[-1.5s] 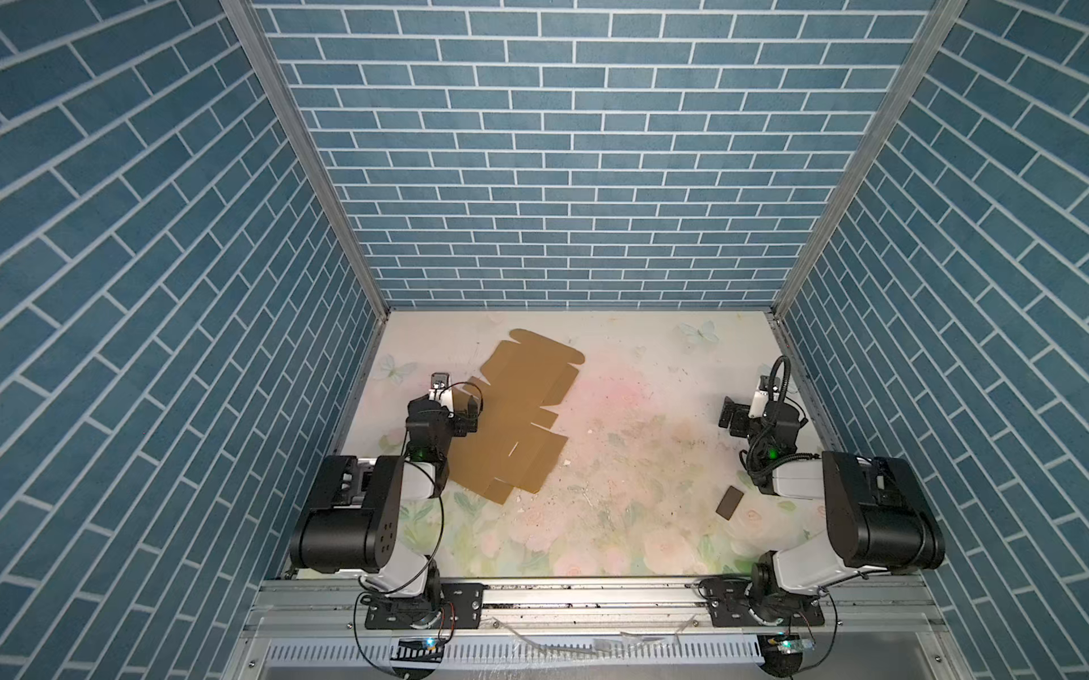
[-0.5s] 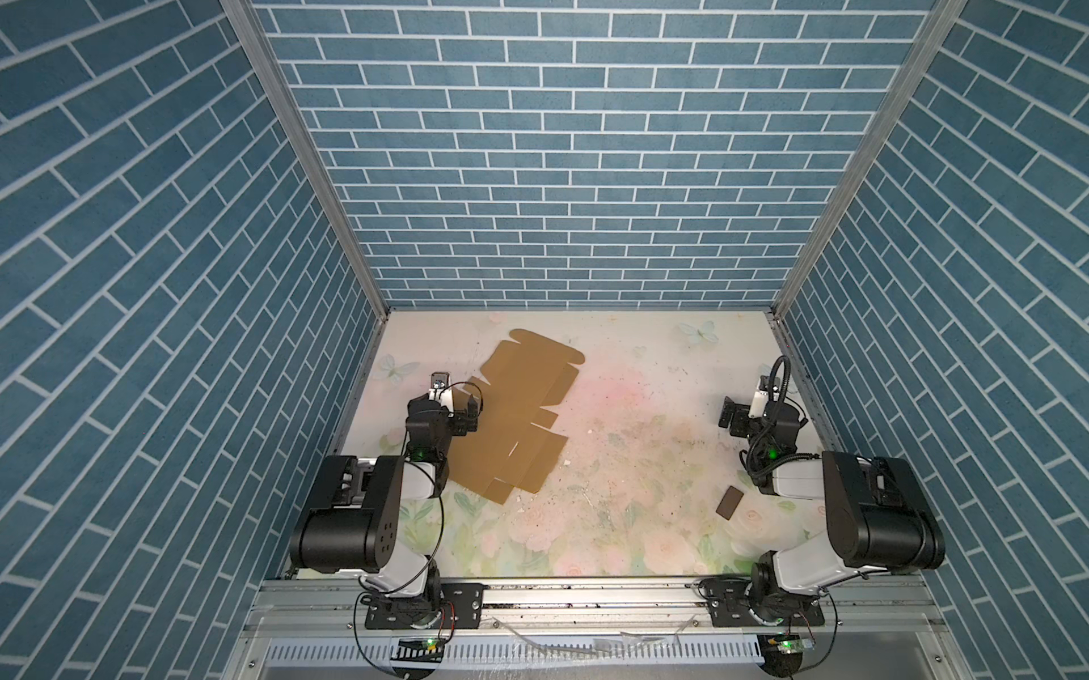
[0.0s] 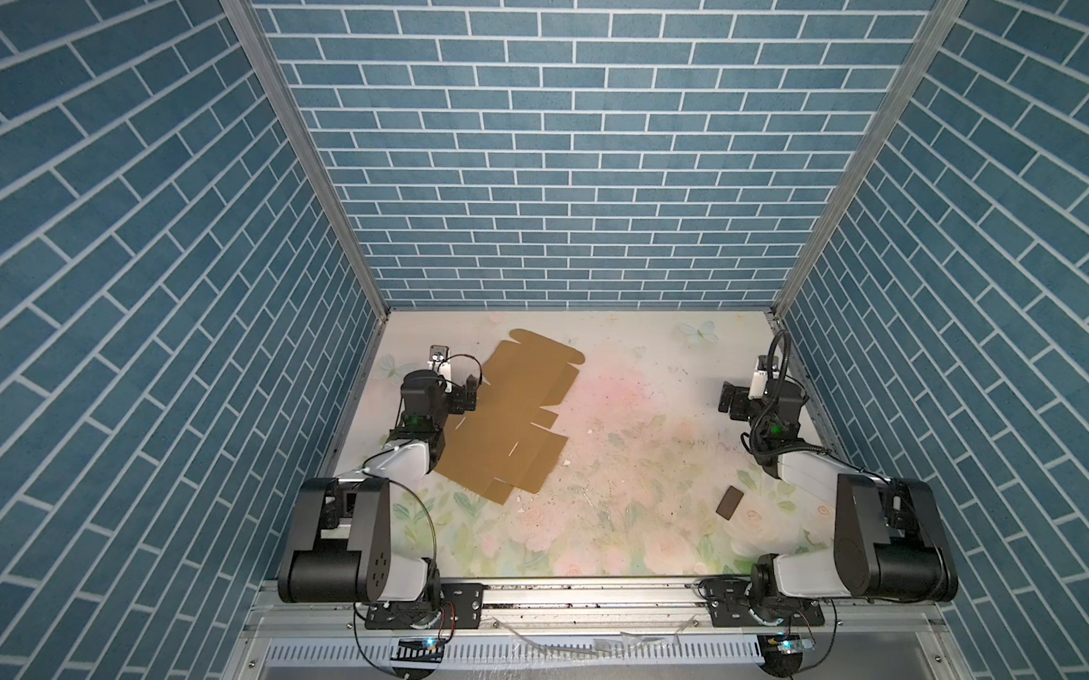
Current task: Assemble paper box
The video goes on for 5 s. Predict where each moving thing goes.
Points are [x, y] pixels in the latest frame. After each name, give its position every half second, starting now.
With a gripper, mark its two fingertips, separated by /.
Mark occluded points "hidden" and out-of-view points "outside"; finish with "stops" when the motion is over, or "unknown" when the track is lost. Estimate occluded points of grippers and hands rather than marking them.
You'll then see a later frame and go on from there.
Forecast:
brown cardboard box blank: [504, 418] [504, 418] [504, 418] [504, 418] [504, 418] [507, 415] [523, 402] [551, 397] stops
robot's left gripper: [429, 374]/[470, 377] [422, 369]/[465, 362] [426, 409]/[462, 388] [427, 410]/[462, 388] [429, 410]/[463, 388] [428, 409]/[462, 387] [437, 402]/[469, 379] [461, 424]/[486, 397] [469, 437]/[488, 408] [473, 431]/[489, 406] [481, 414]/[497, 394]
robot's right gripper: [726, 384]/[767, 388] [688, 321]/[723, 326] [618, 353]/[639, 366] [584, 371]/[596, 383] [571, 374]/[580, 385] [569, 378]/[571, 381] [600, 371]/[601, 372] [629, 389]/[629, 390] stops

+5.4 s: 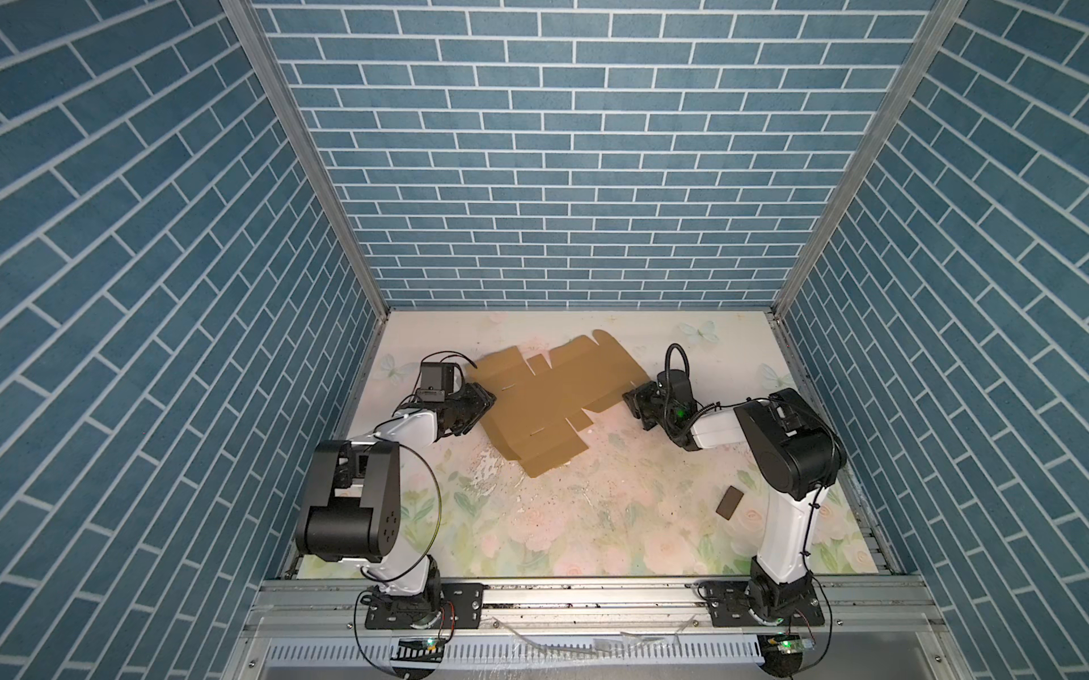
brown cardboard box blank: [555, 399] [555, 401] [556, 405] [545, 405] [533, 406] [531, 414] [536, 425] stops
robot's left gripper: [481, 414]/[495, 398] [480, 417]/[487, 411] [482, 410]/[482, 409] [479, 356]/[479, 356] [489, 332]/[490, 333] [514, 348]/[514, 348] [516, 360]/[516, 361] stops
robot's right gripper: [624, 396]/[624, 396] [625, 398]/[625, 398] [652, 400]/[654, 407] [670, 353]/[681, 364] [653, 339]/[663, 346] [630, 353]/[640, 358] [587, 375]/[598, 378] [584, 387]/[596, 391] [577, 396]/[587, 401] [571, 399]/[580, 403] [569, 399]/[577, 403]

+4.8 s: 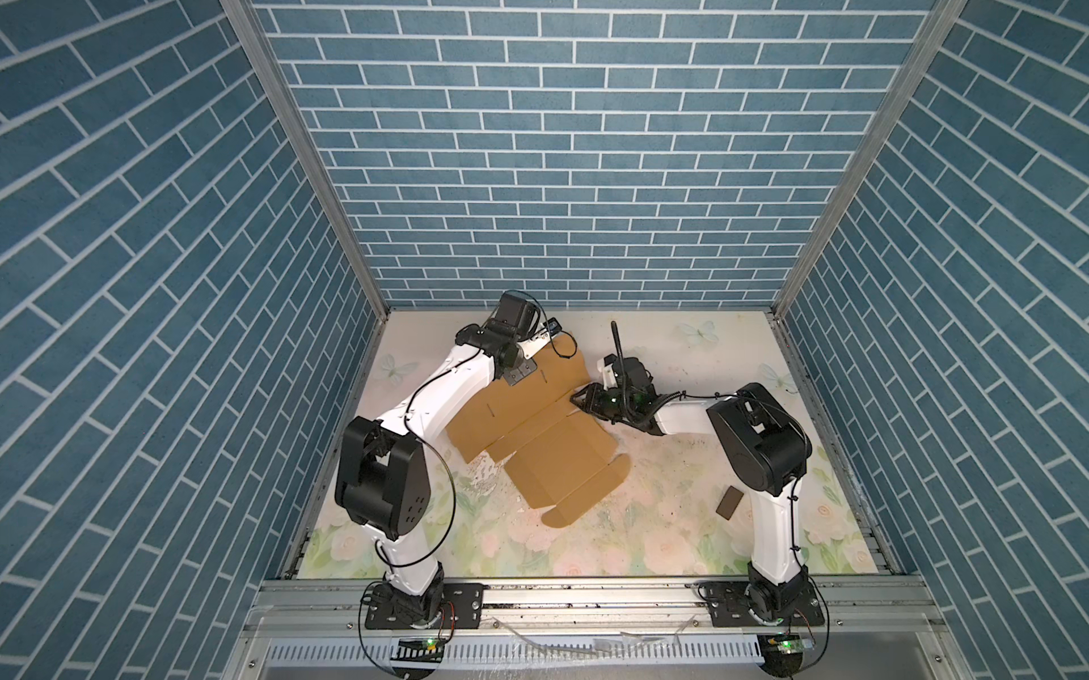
robot's right gripper: [570, 399]/[579, 403] [568, 397]/[576, 401] [563, 391]/[571, 394] [560, 384]/[568, 386] [572, 390]/[583, 393] [569, 395]/[577, 398] [563, 398]/[571, 402] [555, 399]/[564, 402] [545, 401]/[554, 404] [569, 386]/[579, 391] [573, 393]/[583, 397]

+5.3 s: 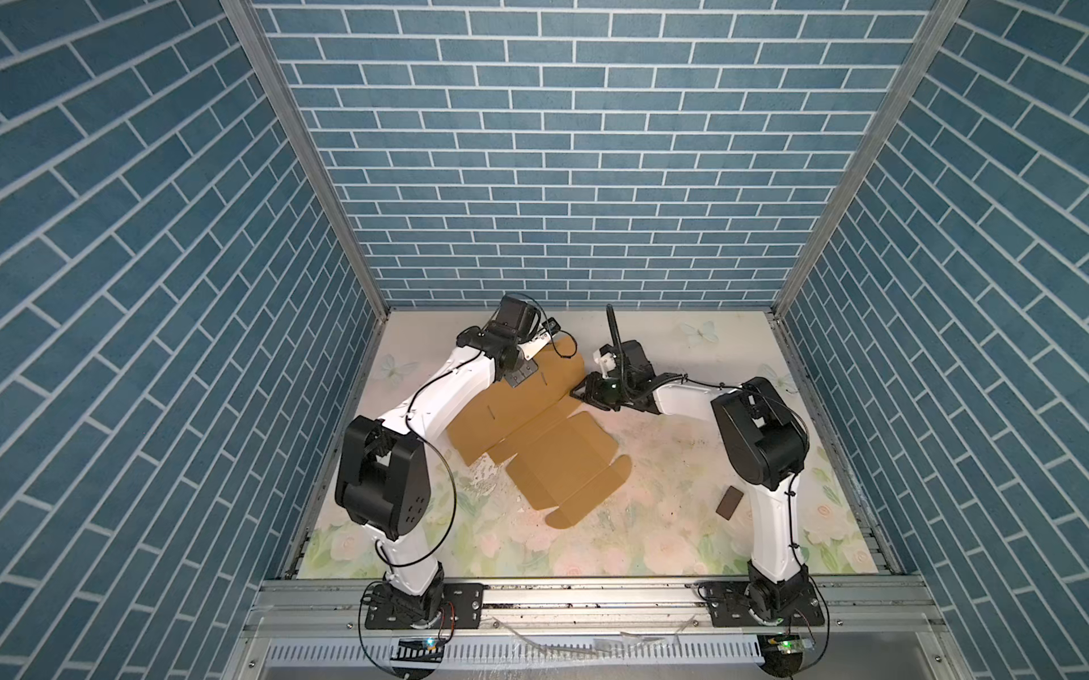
robot's right gripper: [570, 394]/[578, 398] [577, 400]/[588, 405] [570, 397]/[579, 401] [565, 391]/[574, 394] [559, 396]/[566, 399] [550, 403]/[558, 407] [549, 411]/[555, 413] [552, 415]/[555, 416] [570, 380]/[573, 381] [566, 321]/[568, 322] [549, 346]/[549, 346]

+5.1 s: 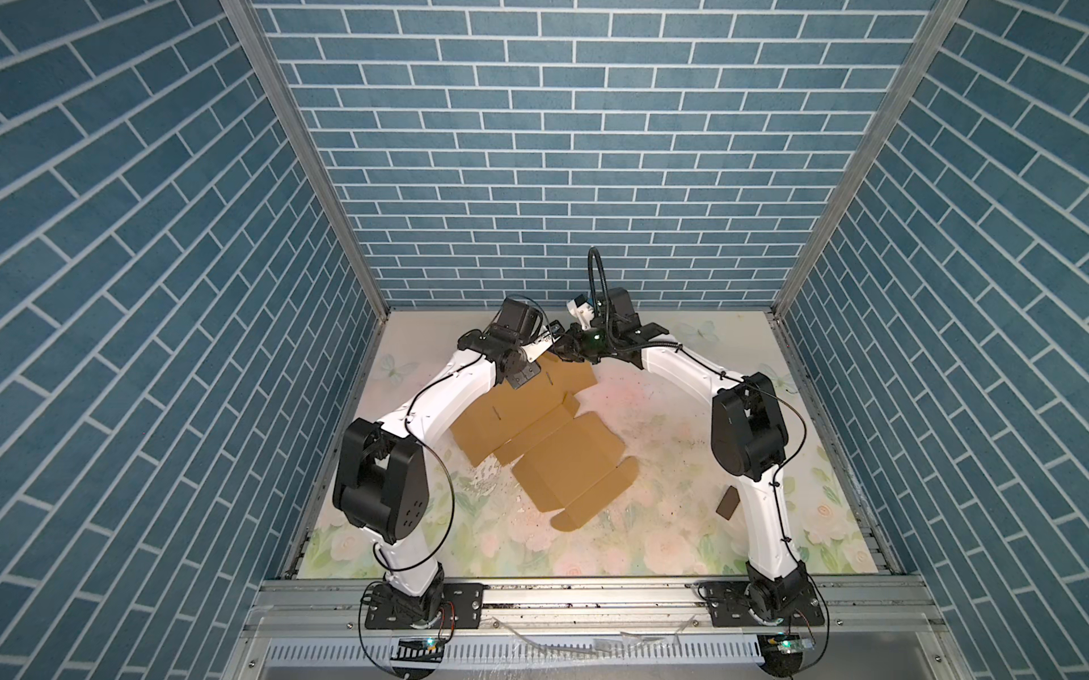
brown cardboard box blank: [544, 428] [544, 427] [545, 427] [546, 430] [546, 433] [547, 436] [552, 438] [562, 437] [573, 436] [580, 431] [570, 415]
robot's right gripper: [547, 350]/[547, 350] [538, 357]/[538, 357] [533, 356]/[533, 356] [590, 353]/[599, 357] [592, 363]/[601, 362] [580, 367]/[580, 367] [592, 366]/[592, 366] [611, 365]/[611, 365] [618, 366]/[618, 366] [619, 363]/[619, 363] [628, 341]/[633, 340]

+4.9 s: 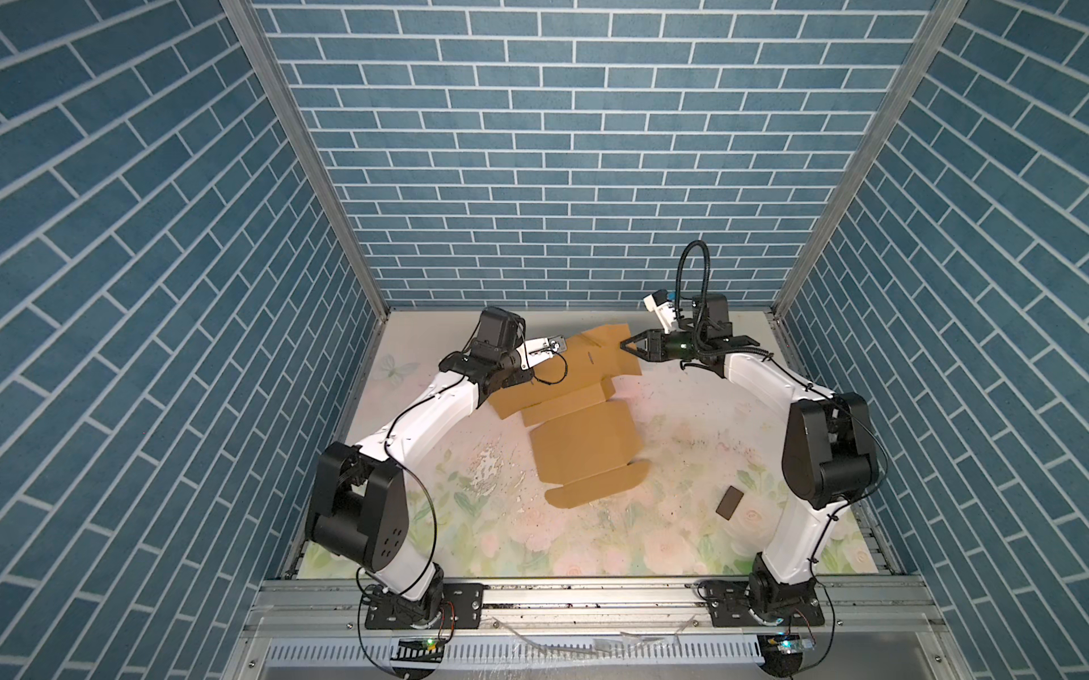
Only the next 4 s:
brown cardboard box blank: [572, 413] [561, 425] [553, 432] [548, 433] [543, 432] [536, 437] [526, 446] stops
robot's left gripper: [524, 352]/[525, 353] [521, 360]/[521, 361] [522, 364]/[522, 365] [521, 363]/[521, 364] [519, 363]/[519, 364] [519, 367]/[519, 368] stops
robot's right gripper: [622, 344]/[628, 344] [641, 339]/[650, 337] [607, 369]/[617, 368] [602, 389]/[610, 386] [588, 395]/[596, 389] [577, 396]/[588, 386] [570, 409]/[587, 395] [561, 412]/[578, 398] [555, 421]/[570, 405]

